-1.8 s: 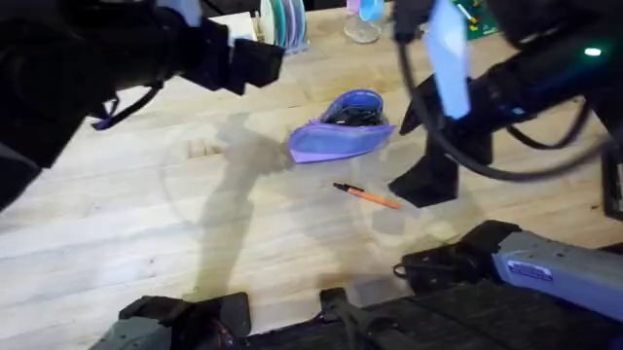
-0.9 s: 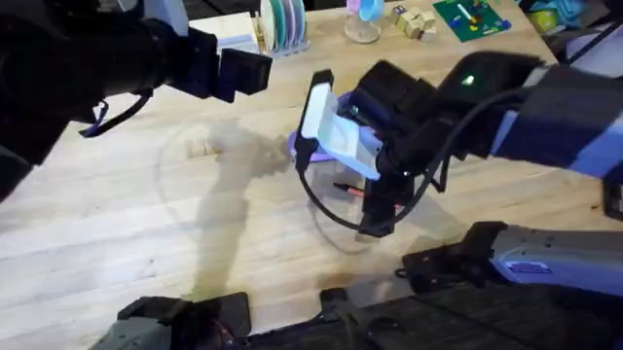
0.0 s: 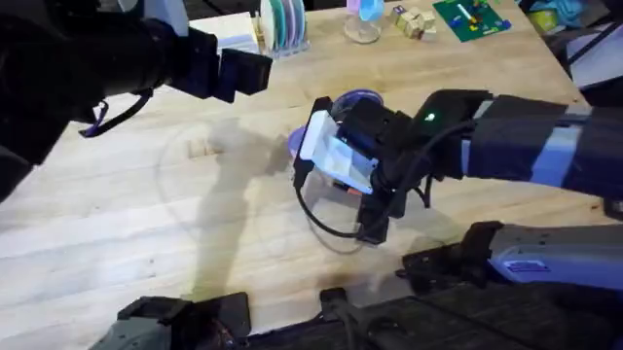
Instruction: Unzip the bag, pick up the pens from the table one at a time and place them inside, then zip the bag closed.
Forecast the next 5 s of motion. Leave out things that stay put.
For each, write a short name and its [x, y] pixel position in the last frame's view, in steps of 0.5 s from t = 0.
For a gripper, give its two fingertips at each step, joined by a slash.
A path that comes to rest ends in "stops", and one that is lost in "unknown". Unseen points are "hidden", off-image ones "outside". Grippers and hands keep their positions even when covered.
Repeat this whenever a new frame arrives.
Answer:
orange pen with black cap: [367, 196] [367, 197] [368, 190] [363, 167] hidden hidden hidden [347, 124] [346, 123] [341, 120] [340, 119]
robot's left gripper: [200, 39]/[257, 59] [200, 43]/[257, 63] [200, 43]/[257, 63] [200, 43]/[257, 63] [200, 43]/[257, 63] [201, 44]/[257, 64] [198, 43]/[255, 63] [181, 46]/[241, 66] [133, 40]/[201, 56] [126, 50]/[194, 82] [175, 69]/[223, 105]
robot's right gripper: [364, 226]/[373, 184] [369, 209]/[371, 201] [372, 195]/[372, 195] [372, 153]/[372, 153] [387, 98]/[387, 98] [380, 109]/[380, 109] [357, 115]/[357, 115] [346, 131]/[338, 112] [350, 138]/[334, 97] [349, 123]/[346, 74] [344, 100]/[369, 49]

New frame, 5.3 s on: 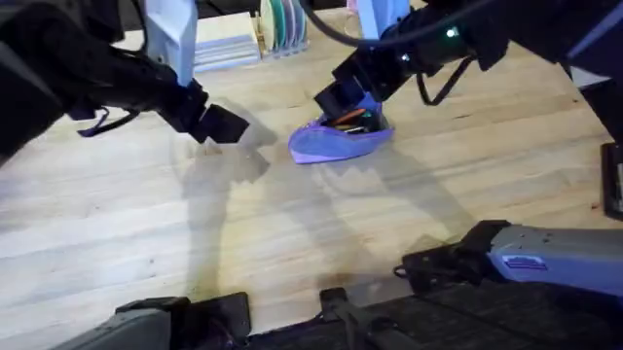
robot's left gripper: [205, 85]/[241, 117] [235, 93]/[260, 127] [256, 95]/[267, 140] [252, 103]/[263, 143] [256, 103]/[267, 143] [256, 103]/[267, 143] [257, 102]/[268, 142] [259, 101]/[269, 141] [269, 103]/[278, 144] [301, 113]/[304, 152] [311, 131]/[311, 132]
robot's right gripper: [328, 95]/[368, 62] [291, 99]/[331, 76] [284, 107]/[322, 89] [281, 136]/[313, 117] [288, 138]/[309, 126] [292, 127]/[307, 119] [301, 129]/[306, 125] [303, 124]/[303, 124] [311, 108]/[311, 108] stops

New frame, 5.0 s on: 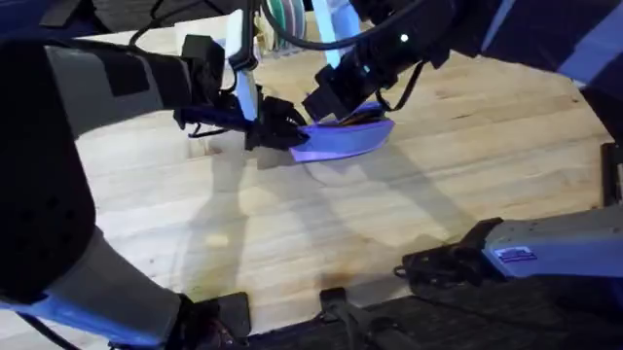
robot's left gripper: [311, 131]/[311, 132] [312, 131]/[312, 131] [311, 132]/[311, 133] [311, 132]/[311, 133] [311, 132]/[311, 133] [311, 131]/[311, 134] [308, 115]/[312, 151] [245, 86]/[260, 122] [230, 77]/[247, 114] stops
robot's right gripper: [312, 110]/[312, 110] [337, 102]/[337, 102] [392, 81]/[392, 81] [368, 73]/[406, 69] [358, 69]/[401, 62] [326, 73]/[370, 68] [322, 77]/[365, 75] [316, 81]/[359, 80] [292, 106]/[333, 99] [297, 128]/[336, 120] [310, 132]/[318, 130]

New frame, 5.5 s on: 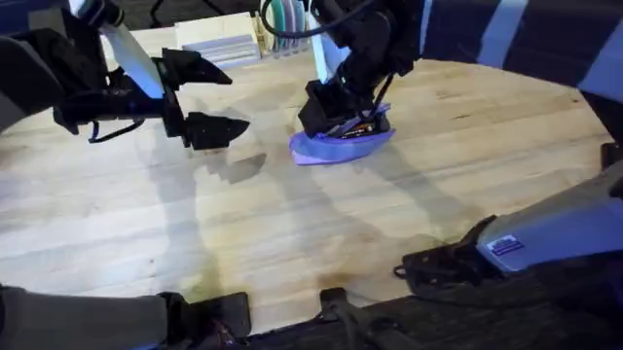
orange pen with black cap: [348, 129] hidden hidden hidden hidden [361, 125] hidden hidden hidden hidden hidden
purple mesh zipper bag: [343, 136] [344, 133] [345, 131] [345, 131] [349, 131] [355, 129] [353, 130] [351, 131] stops
robot's left gripper: [231, 79]/[248, 116] [232, 81]/[249, 118] [276, 96]/[286, 133] [306, 106]/[311, 144] [314, 123]/[315, 123] [325, 124]/[325, 124] [320, 123]/[320, 123] [317, 124]/[317, 124] [316, 125]/[316, 125] [316, 125]/[316, 125] [310, 105]/[316, 142]
robot's right gripper: [313, 132]/[313, 132] [315, 124]/[316, 124] [317, 120]/[318, 120] [317, 120]/[318, 120] [318, 118]/[318, 118] [339, 113]/[339, 113] [395, 94]/[395, 94] [440, 82]/[440, 82] [454, 89]/[454, 89] [426, 69]/[471, 73] [420, 60]/[470, 57]

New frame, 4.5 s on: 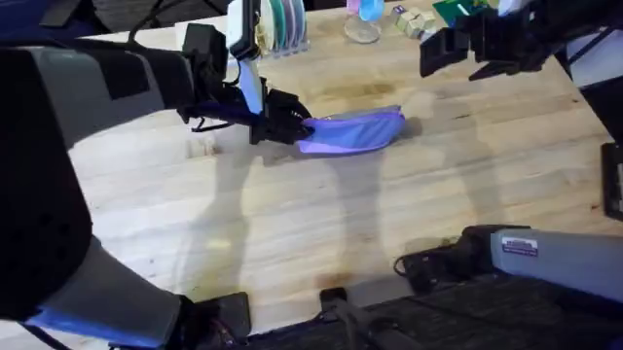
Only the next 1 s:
robot's left gripper: [316, 125]/[316, 125] [310, 105]/[316, 142] [306, 104]/[313, 142]
robot's right gripper: [426, 69]/[471, 73] [420, 60]/[470, 57] [420, 61]/[470, 58]

